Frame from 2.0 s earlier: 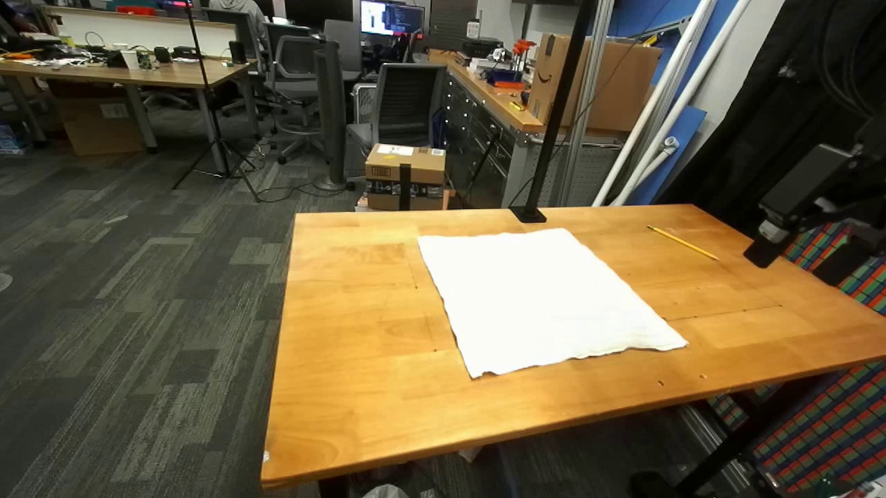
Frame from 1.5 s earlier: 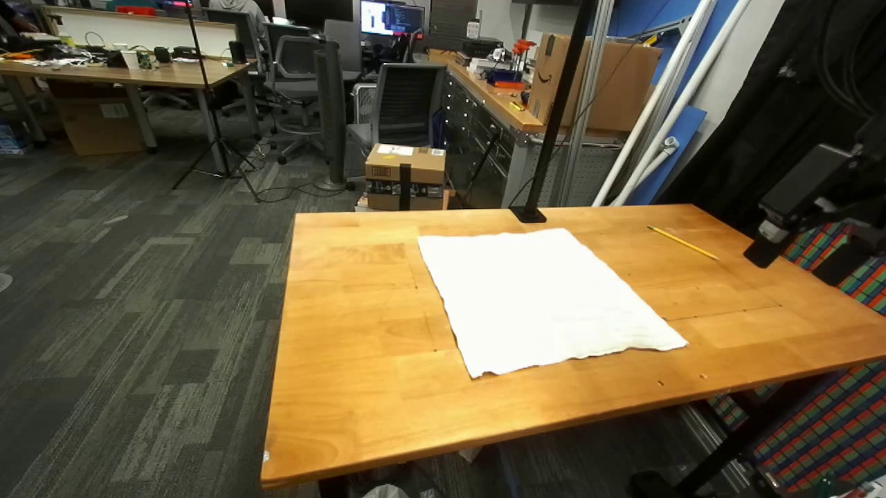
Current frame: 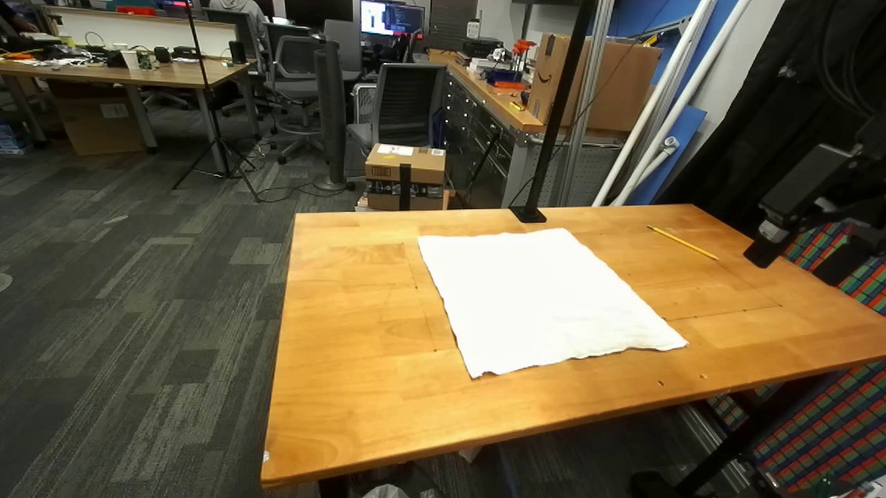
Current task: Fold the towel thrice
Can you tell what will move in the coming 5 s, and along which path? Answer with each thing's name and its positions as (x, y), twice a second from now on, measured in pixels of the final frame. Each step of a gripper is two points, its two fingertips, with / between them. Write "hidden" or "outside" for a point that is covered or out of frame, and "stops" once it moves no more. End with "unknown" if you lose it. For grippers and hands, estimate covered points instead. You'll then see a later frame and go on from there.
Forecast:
gripper: (823, 278)/(759, 263) (823, 278)/(759, 263) (823, 278)/(759, 263) (818, 272)/(754, 263) (804, 257)/(741, 254) (762, 259)/(706, 258) (753, 283)/(701, 281) (717, 315)/(668, 309) (704, 324)/(656, 318) (700, 336)/(652, 330) (698, 337)/(650, 331)

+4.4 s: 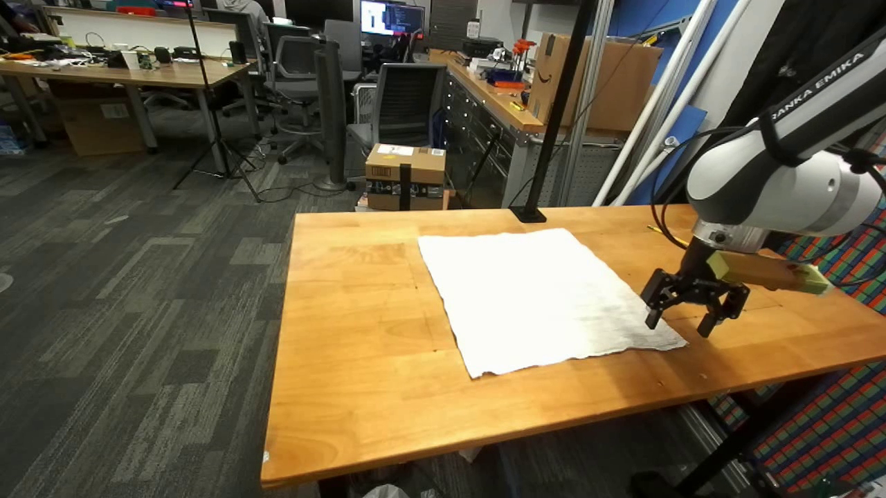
white towel: (537, 299) (537, 299) (537, 299) (539, 299) (544, 300) (544, 300) (537, 295) (527, 289) (514, 286) (505, 284) (502, 283)
gripper: (701, 334)/(652, 328) (698, 337)/(650, 331) (699, 342)/(651, 336) (695, 347)/(654, 342) (677, 344)/(664, 342) (663, 327)/(657, 326) (639, 281)/(634, 281) (602, 254)/(597, 254) (549, 229)/(544, 230) (522, 221)/(517, 222) (498, 223)/(493, 224)

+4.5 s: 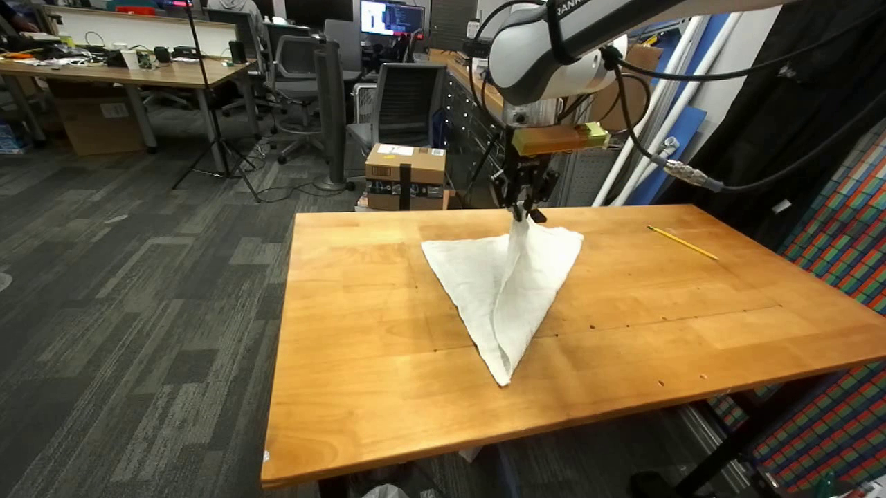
gripper: (523, 221)/(519, 222) (500, 223)/(495, 224) (478, 221)/(473, 222) (471, 228)/(448, 233) (488, 219)/(446, 226) (551, 202)/(509, 202) (616, 188)/(574, 182) (620, 183)/(578, 175) (604, 201)/(563, 192) (577, 202)/(537, 195) (568, 202)/(530, 197)

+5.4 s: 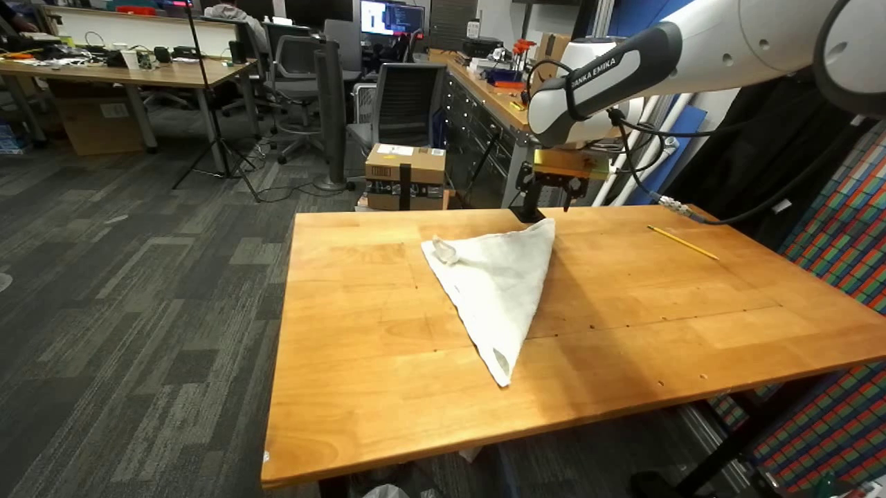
gripper: (564, 210)/(527, 205) (562, 224)/(525, 221) (563, 232)/(526, 229) (567, 234)/(531, 229) (566, 238)/(529, 234) (564, 241)/(528, 237) (553, 244)/(537, 242) (546, 237)/(545, 237) (549, 217)/(548, 217) (553, 210)/(552, 210) (587, 238)/(585, 238)

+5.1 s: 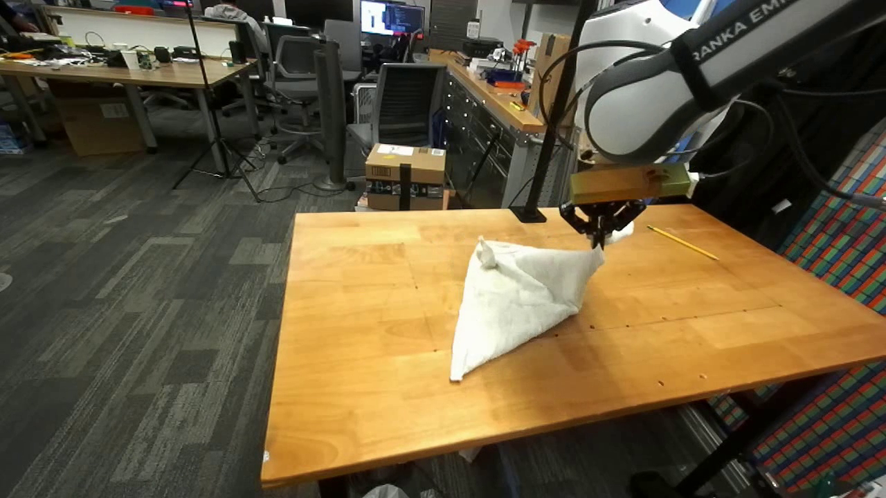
white towel: (515, 293) (533, 311) (531, 312) (516, 316) (500, 320) stops
gripper: (598, 247)/(596, 247) (618, 253)/(616, 253) (605, 238)/(604, 238) (562, 228)/(561, 229) (513, 246)/(512, 247) (507, 255)/(488, 266) (527, 244)/(476, 270) (546, 217)/(489, 238) (591, 185)/(537, 190) (596, 184)/(546, 180) (576, 204)/(528, 198)

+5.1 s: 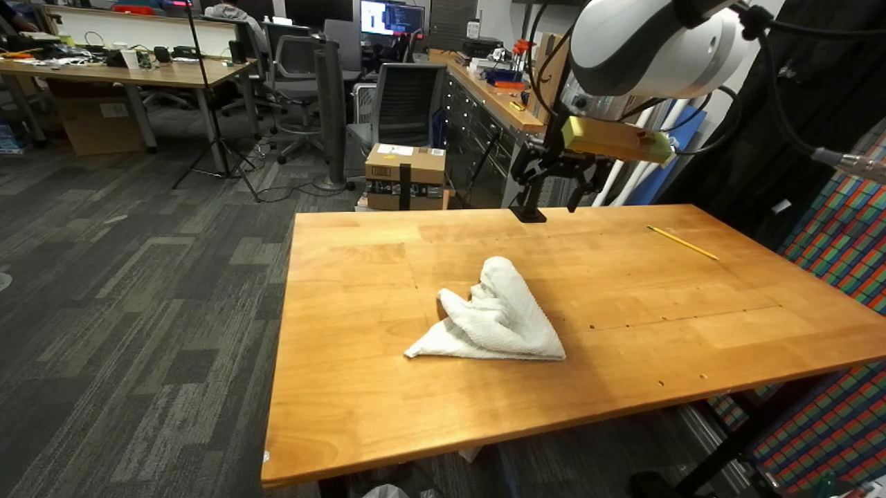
white towel: (494, 321) (494, 321) (494, 321) (494, 321) (494, 321) (494, 321) (494, 321) (497, 321) (506, 314) (516, 311) (529, 302)
gripper: (569, 209)/(522, 204) (542, 224)/(497, 222) (520, 236)/(476, 236) (519, 249)/(476, 250) (527, 258)/(486, 259) (536, 264)/(496, 265) (536, 271)/(499, 273) (525, 274)/(511, 275) (527, 261)/(525, 261) (545, 249)/(543, 249) (553, 230)/(551, 231)

